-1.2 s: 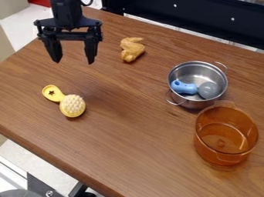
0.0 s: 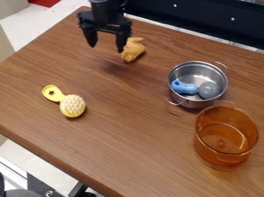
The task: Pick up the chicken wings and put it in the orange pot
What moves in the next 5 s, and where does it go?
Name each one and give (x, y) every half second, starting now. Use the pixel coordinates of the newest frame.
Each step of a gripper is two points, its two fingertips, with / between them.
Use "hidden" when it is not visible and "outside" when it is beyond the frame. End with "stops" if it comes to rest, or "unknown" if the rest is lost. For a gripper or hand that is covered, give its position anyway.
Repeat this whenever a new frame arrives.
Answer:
toy chicken wing: (132, 49) (132, 49) (131, 49) (129, 48) (125, 46) (114, 33) (116, 25) (145, 46) (178, 72) (207, 96) (218, 112)
black robot gripper: (93, 47)/(120, 53) (107, 50)/(134, 56) (114, 56)/(138, 61) (117, 56)/(136, 60) (114, 56)/(132, 59) (105, 44)/(124, 47) (106, 37)/(128, 40) (132, 57)/(156, 63) (163, 82)/(188, 92) (189, 106)/(215, 119) (200, 121)/(227, 135)

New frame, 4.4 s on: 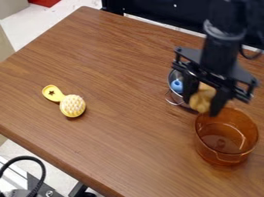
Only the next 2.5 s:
toy chicken wing: (205, 93) (216, 109) (226, 125) (225, 129) (223, 133) (222, 137)
black robot gripper: (187, 103)/(213, 116) (198, 118)/(224, 132) (210, 133)/(236, 148) (183, 112)/(213, 125) (157, 92)/(190, 102) (131, 72)/(167, 79)

